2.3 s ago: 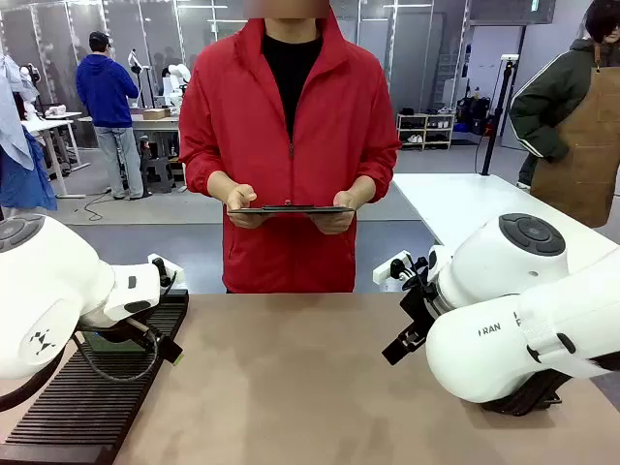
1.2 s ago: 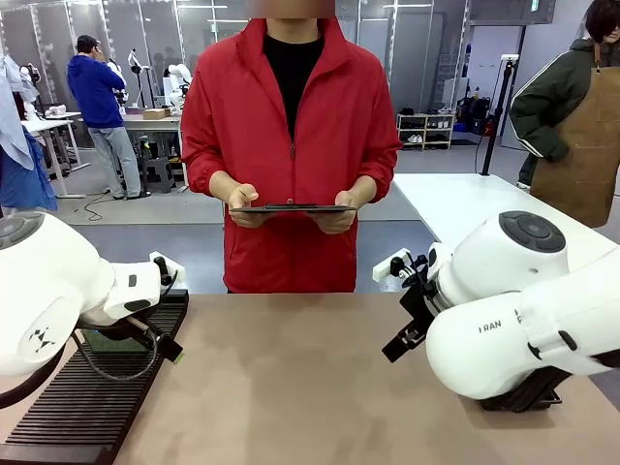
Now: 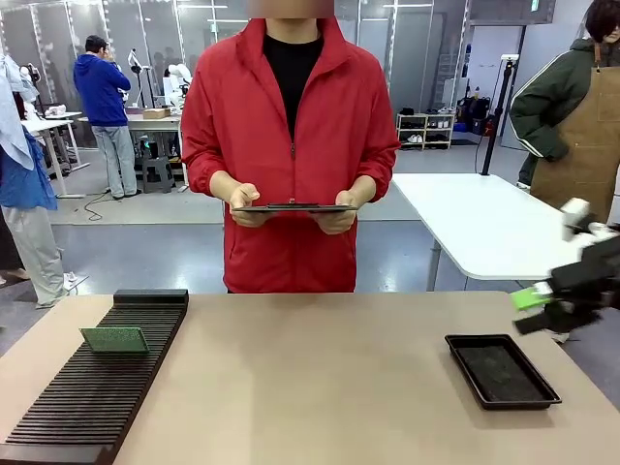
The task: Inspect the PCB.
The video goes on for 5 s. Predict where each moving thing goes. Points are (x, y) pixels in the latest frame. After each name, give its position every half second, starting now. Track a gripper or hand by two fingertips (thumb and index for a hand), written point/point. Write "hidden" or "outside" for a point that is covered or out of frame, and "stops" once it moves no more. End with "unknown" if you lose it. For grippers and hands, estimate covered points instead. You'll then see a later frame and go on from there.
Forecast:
clipboard with white paper: (295, 207) (298, 209) (300, 210) (304, 209) (307, 209) (309, 210) (309, 210) (305, 211) (300, 211) stops
pen: (293, 201) (295, 202) (297, 204) (302, 202) (306, 203) (307, 204) (307, 204) (303, 205) (298, 205) stops
hand on the right: (338, 201)/(314, 213) (340, 203)/(317, 215) (341, 204)/(320, 216) (345, 203)/(324, 216) (347, 203)/(326, 216) (348, 204)/(326, 217) (347, 204)/(325, 217) (344, 205)/(322, 217) stops
robot's left gripper: outside outside outside outside (9, 334)/outside (49, 342)/(50, 302) (51, 342)/(54, 302) (77, 331)/(89, 290) (80, 344)/(94, 305) (83, 347)/(98, 311) (92, 341)/(98, 325)
robot's right gripper: (530, 333)/(533, 306) outside outside stops

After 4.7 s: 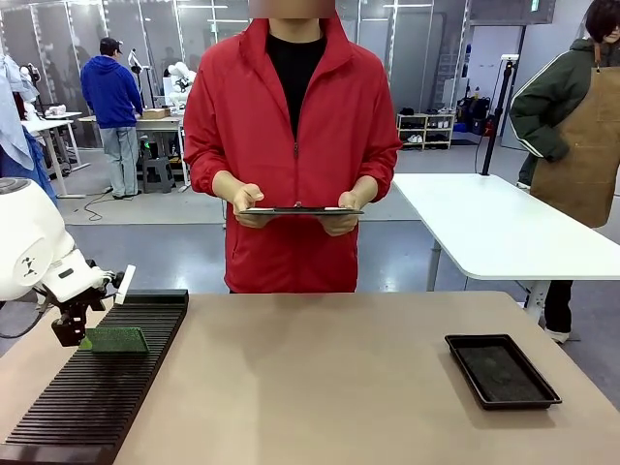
green circuit board: (114, 340) (114, 340) (113, 338) (113, 331) (113, 318) (109, 307) (108, 311) (164, 265) (179, 240) (185, 230) (185, 231)
clipboard with white paper: (299, 211) (298, 211) (298, 211) (299, 211) (300, 211) (300, 212) (302, 213) (304, 214) (306, 215) (307, 215) (312, 214)
pen: (298, 204) (296, 205) (296, 205) (297, 205) (298, 206) (298, 206) (301, 208) (303, 209) (304, 210) (305, 210) (310, 211)
hand on the right: (341, 205)/(319, 218) (341, 205)/(319, 218) (340, 205)/(319, 218) (340, 205)/(319, 218) (341, 205)/(319, 218) (342, 205)/(320, 219) (344, 206)/(323, 221) (346, 206)/(325, 222) (342, 207)/(327, 223) (341, 207)/(329, 223) (345, 207)/(334, 225)
robot's left gripper: (89, 343)/(99, 318) (93, 339)/(96, 331) (91, 343)/(91, 342) (85, 342)/(86, 341) (77, 332)/(77, 331) (93, 332)/(93, 332) (91, 335)/(91, 335) (153, 283)/(153, 284) (181, 239)/(181, 240) (186, 234)/(187, 235) (186, 235)/(187, 237)

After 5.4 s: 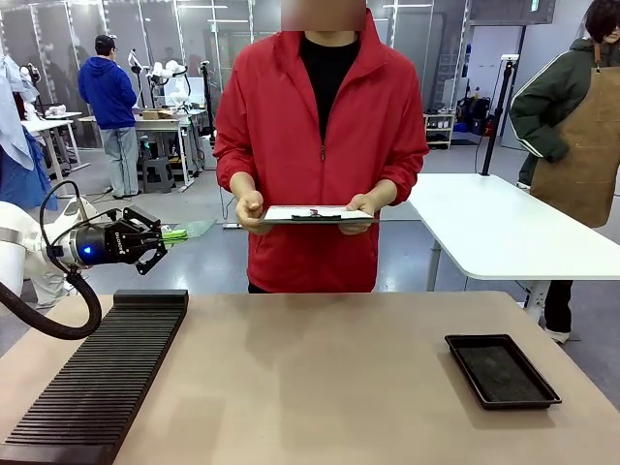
green circuit board: (185, 232) (185, 232) (185, 232) (186, 232) (187, 232) (195, 227) (210, 208) (250, 168) (277, 159) (291, 182) (303, 180)
clipboard with white paper: (316, 214) (323, 216) (313, 214) (305, 209) (301, 209) (301, 215) (301, 219) (301, 215) (301, 213) (304, 215) (307, 217)
pen: (314, 211) (320, 214) (310, 211) (302, 204) (298, 204) (299, 211) (298, 217) (297, 212) (297, 210) (300, 213) (303, 214)
hand on the left: (255, 205)/(270, 226) (208, 216)/(217, 230) (171, 223)/(184, 235) (183, 221)/(186, 234) (190, 222)/(192, 233) (197, 217)/(201, 227) (211, 201)/(216, 211) (239, 159)/(245, 171) (260, 152)/(267, 163) (274, 172)/(277, 182) (287, 170)/(291, 185)
hand on the right: (349, 207)/(339, 226) (354, 208)/(343, 228) (345, 205)/(334, 226) (336, 201)/(326, 217) (332, 200)/(323, 216) (336, 205)/(327, 224) (337, 209)/(330, 231) (337, 205)/(329, 225) (337, 204)/(328, 224) (339, 206)/(331, 226) (342, 207)/(334, 228)
robot's left gripper: (186, 235)/(187, 237) (186, 235)/(187, 237) (186, 235)/(187, 237) (186, 235)/(187, 237) (182, 224)/(187, 249) (177, 217)/(185, 253) (172, 212)/(181, 255) (172, 212)/(181, 256) (172, 212)/(181, 256) (171, 211)/(180, 256) (71, 207)/(92, 256)

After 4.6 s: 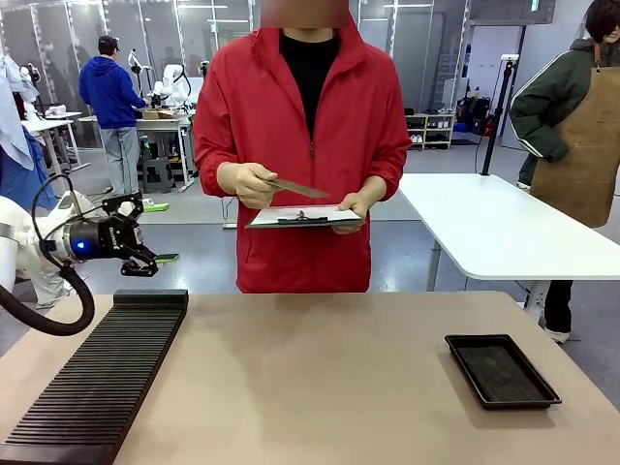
green circuit board: (294, 188) (305, 178) (307, 171) (309, 174) (342, 177) (369, 164) (367, 198) (365, 211) (364, 213) (371, 212) (371, 215)
clipboard with white paper: (304, 216) (307, 217) (309, 215) (314, 215) (321, 218) (329, 218) (328, 221) (325, 224) (329, 225) (337, 226) (341, 226)
pen: (301, 213) (304, 214) (305, 213) (311, 213) (318, 215) (326, 214) (326, 215) hidden hidden hidden hidden
hand on the left: (276, 176)/(279, 187) (290, 168)/(294, 185) (293, 164)/(299, 176) (294, 166)/(301, 177) (320, 160)/(326, 168) (345, 158)/(346, 168) (354, 191)/(348, 203) (351, 205)/(345, 217) (353, 206)/(346, 219) (359, 206)/(353, 218) (360, 207)/(354, 220)
hand on the right: (340, 206)/(332, 227) (342, 207)/(335, 228) (344, 207)/(336, 228) (348, 206)/(339, 227) (356, 209)/(345, 228) (362, 211)/(351, 227) (357, 212)/(345, 228) (354, 212)/(343, 232) (361, 214)/(349, 235) (369, 217)/(358, 237) (373, 218)/(363, 239)
robot's left gripper: (167, 209)/(177, 254) (33, 216)/(59, 266) outside outside stops
robot's right gripper: outside outside outside outside outside outside outside (588, 333)/(601, 293) (511, 271)/(515, 217) (442, 236)/(442, 178) (380, 236)/(378, 180)

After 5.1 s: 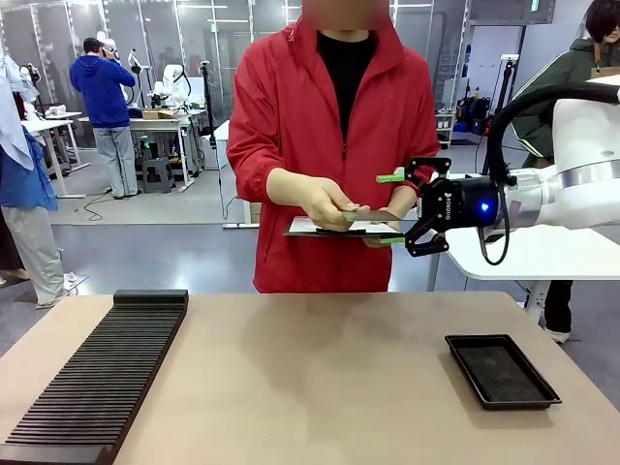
green circuit board: (371, 216) (372, 215) (373, 215) (373, 216) (374, 218) (374, 218) (374, 218) (374, 218) (374, 218) (415, 244) (483, 289)
clipboard with white paper: (341, 227) (341, 227) (341, 228) (340, 229) (339, 232) (334, 237) (329, 239) (327, 240) (325, 242) (318, 238) (310, 231)
pen: hidden hidden hidden hidden hidden (331, 236) (325, 238) (323, 239) (320, 240) (313, 234) (303, 225)
hand on the left: (359, 207)/(354, 221) (359, 206)/(353, 221) (356, 208)/(353, 221) (355, 210)/(353, 221) (356, 211)/(353, 223) (356, 211)/(353, 223) (356, 211)/(353, 223) (336, 205)/(340, 225) (317, 198)/(327, 228) (306, 208)/(319, 228) (301, 228)/(314, 226)
hand on the right: (374, 218)/(363, 239) (374, 218)/(363, 239) (375, 219)/(364, 241) (375, 221)/(364, 243) (374, 224)/(363, 244) (364, 227)/(356, 246) (356, 228)/(351, 246) (353, 227)/(349, 246) (351, 227)/(347, 247) (347, 222)/(345, 243) (343, 215)/(341, 235)
robot's right gripper: (377, 237)/(376, 180) (363, 229)/(363, 200) (358, 215)/(359, 209) (358, 213)/(358, 211) (358, 217)/(358, 216) (358, 217)/(358, 215) (358, 217)/(358, 216) (358, 217)/(358, 216) (358, 217)/(358, 216) (388, 237)/(388, 235) (479, 299)/(479, 298)

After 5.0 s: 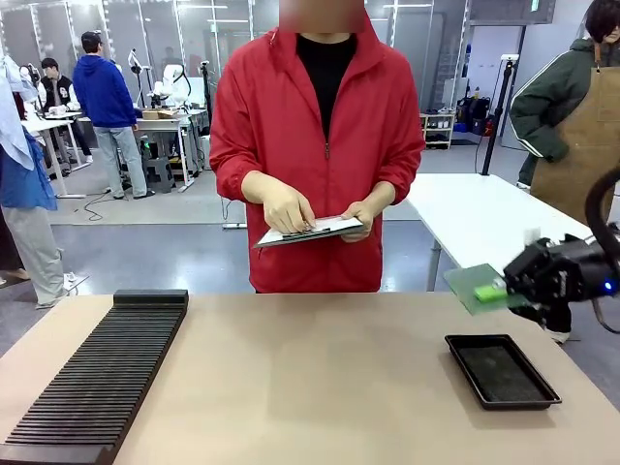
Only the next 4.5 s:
green circuit board: (483, 289) (495, 316) (503, 338) (498, 343) (493, 348) (490, 355) (488, 361) (490, 363) (491, 365) (491, 368)
clipboard with white paper: (310, 231) (311, 224) (313, 218) (317, 213) (322, 208) (313, 209) (303, 214) (306, 227) (317, 229) (315, 232)
pen: (303, 225) (306, 205) (311, 188) (319, 185) (327, 181) (312, 181) (295, 184) (281, 194) (257, 183) (274, 183)
hand on the left: (301, 228)/(314, 226) (310, 210)/(317, 213) (318, 195)/(320, 202) (326, 192)/(326, 199) (334, 189)/(332, 195) (321, 189)/(319, 197) (304, 192)/(302, 202) (290, 199)/(287, 210) (266, 187)/(263, 198) (283, 187)/(282, 197)
hand on the right: (343, 215)/(341, 235) (346, 211)/(340, 227) (349, 207)/(340, 219) (356, 204)/(343, 216) (362, 201)/(345, 213) (351, 202)/(339, 215) (338, 204)/(332, 220) (336, 212)/(332, 234) (345, 214)/(337, 236) (345, 217)/(338, 237)
robot's right gripper: (479, 299)/(479, 298) (499, 349)/(498, 347) (497, 352)/(497, 351) (496, 353)/(496, 352) (485, 362)/(484, 362) (480, 367)/(480, 367) (485, 375)/(472, 362) (490, 371)/(472, 356) (512, 362)/(483, 343) (523, 352)/(492, 334)

